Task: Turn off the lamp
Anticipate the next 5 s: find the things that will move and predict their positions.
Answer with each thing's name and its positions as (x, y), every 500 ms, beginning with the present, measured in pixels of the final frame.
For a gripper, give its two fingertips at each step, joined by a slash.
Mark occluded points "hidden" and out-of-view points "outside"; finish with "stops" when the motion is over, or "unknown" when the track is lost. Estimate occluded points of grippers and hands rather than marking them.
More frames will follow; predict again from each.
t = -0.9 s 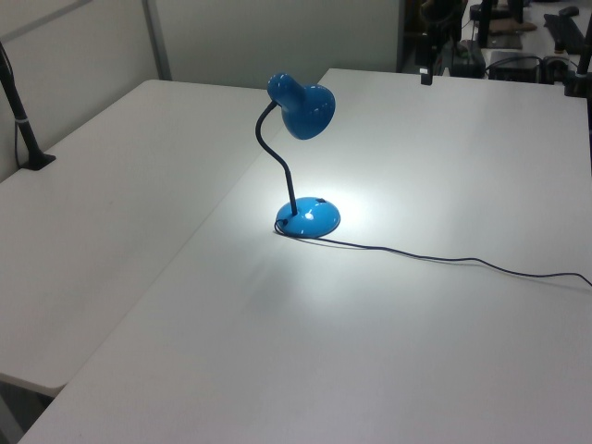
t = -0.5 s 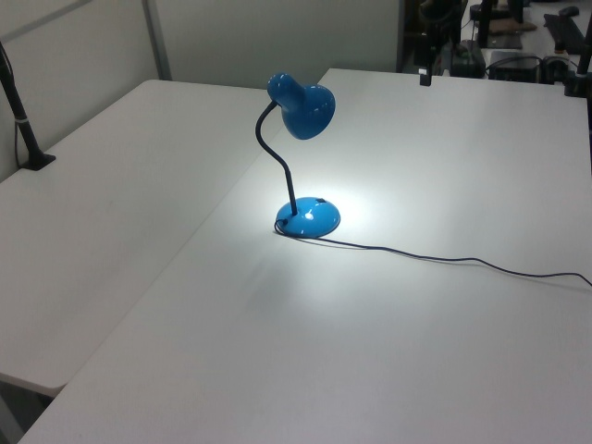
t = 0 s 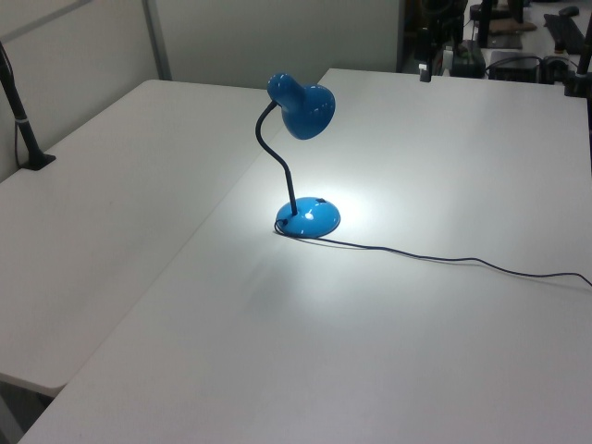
gripper: (447, 69)/(426, 81) (435, 78)/(424, 85) (403, 109)/(403, 109) (365, 141)/(365, 142) (337, 178)/(337, 179) (330, 189)/(330, 189) (328, 198)/(328, 199) (324, 199)/(324, 199) (325, 200)/(325, 200) (348, 160)/(348, 160) (428, 94)/(422, 102)

